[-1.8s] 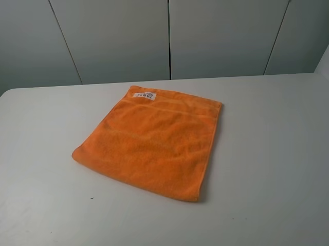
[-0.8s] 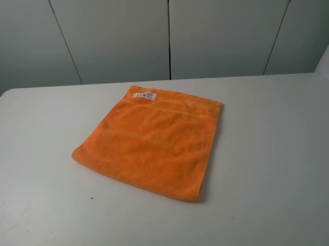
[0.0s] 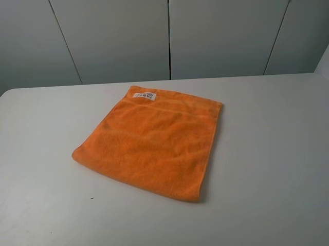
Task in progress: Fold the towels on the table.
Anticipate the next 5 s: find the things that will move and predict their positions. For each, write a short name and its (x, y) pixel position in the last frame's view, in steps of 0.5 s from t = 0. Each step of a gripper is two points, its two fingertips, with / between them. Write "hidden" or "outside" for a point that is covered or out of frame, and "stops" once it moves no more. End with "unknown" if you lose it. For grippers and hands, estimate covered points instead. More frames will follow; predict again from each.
left gripper: outside (46, 99)/(41, 107) (64, 111)/(62, 123) (78, 131)/(76, 149) (81, 145)/(73, 165) (84, 153)/(73, 172) (86, 155)/(75, 174) (88, 157)/(77, 175) (89, 160)/(78, 177) (89, 160)/(80, 176) (89, 161)/(83, 170)
right gripper: outside (273, 122)/(279, 132) (254, 136)/(249, 149) (219, 163)/(212, 181) (191, 182)/(189, 199) (185, 185)/(182, 203) (184, 186)/(180, 204) (182, 185)/(179, 203) (181, 185)/(178, 202) (184, 185)/(183, 199) (184, 183)/(184, 192)

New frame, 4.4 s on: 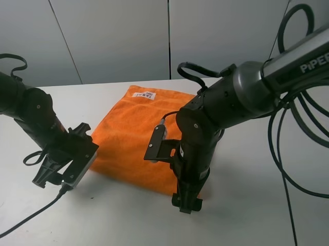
orange towel: (154, 141) (154, 141) (154, 140) (156, 132) (159, 123) (160, 116) (161, 109) (165, 107) (170, 107) (174, 108) (174, 109)
left gripper: (89, 160)/(79, 176) (89, 161)/(83, 170) (88, 161)/(87, 165) (87, 144)/(86, 148) (85, 127)/(85, 131) (91, 109)/(91, 113) (101, 91)/(101, 95) (111, 88)/(111, 92) (121, 88)/(120, 92) (127, 90)/(126, 94) (129, 95)/(129, 99)
right gripper: (184, 185)/(182, 199) (184, 183)/(184, 192) (185, 182)/(185, 186) (194, 160)/(194, 163) (203, 137)/(203, 141) (207, 116)/(208, 120) (209, 96)/(209, 100) (212, 91)/(213, 95) (216, 90)/(216, 94) (218, 92)/(219, 96) (218, 97)/(219, 101)

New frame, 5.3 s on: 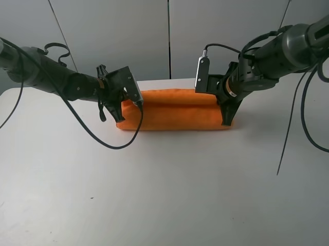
orange towel: (175, 110) (175, 110) (175, 110) (175, 110) (176, 110) (177, 110) (177, 110) (177, 111) (176, 111) (171, 110) (165, 110)
left gripper: (131, 97)/(131, 101) (129, 93)/(125, 102) (126, 98)/(116, 99) (123, 106)/(102, 105) (124, 117)/(99, 115) (125, 122)/(100, 120) (125, 122)/(101, 120) (125, 122)/(101, 120) (125, 123)/(101, 120) (123, 123)/(99, 120) (119, 124)/(95, 120)
right gripper: (218, 99)/(218, 103) (217, 93)/(221, 106) (212, 85)/(222, 94) (206, 87)/(231, 85) (204, 94)/(234, 90) (212, 97)/(239, 102) (217, 99)/(242, 108) (209, 102)/(235, 110) (198, 108)/(223, 111) (194, 105)/(208, 106) (191, 97)/(198, 100)

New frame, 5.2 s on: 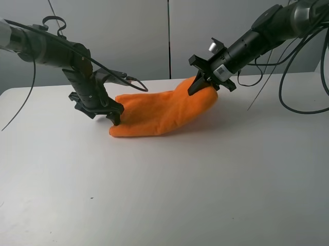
orange towel: (163, 110) (152, 110) (144, 111) (142, 112) stops
left gripper: (117, 125)/(93, 119) (117, 125)/(93, 118) (117, 125)/(93, 118) (117, 125)/(93, 118) (106, 98)/(78, 91) (87, 59)/(54, 51) (71, 43)/(34, 36) (63, 37)/(24, 32) outside outside outside
right gripper: (189, 95)/(195, 97) (164, 95)/(170, 98) (148, 98)/(153, 102) (145, 104)/(150, 108) (143, 107)/(149, 110) (132, 96)/(151, 108) (136, 77)/(162, 92) (174, 65)/(207, 74) (259, 57)/(307, 59) outside outside

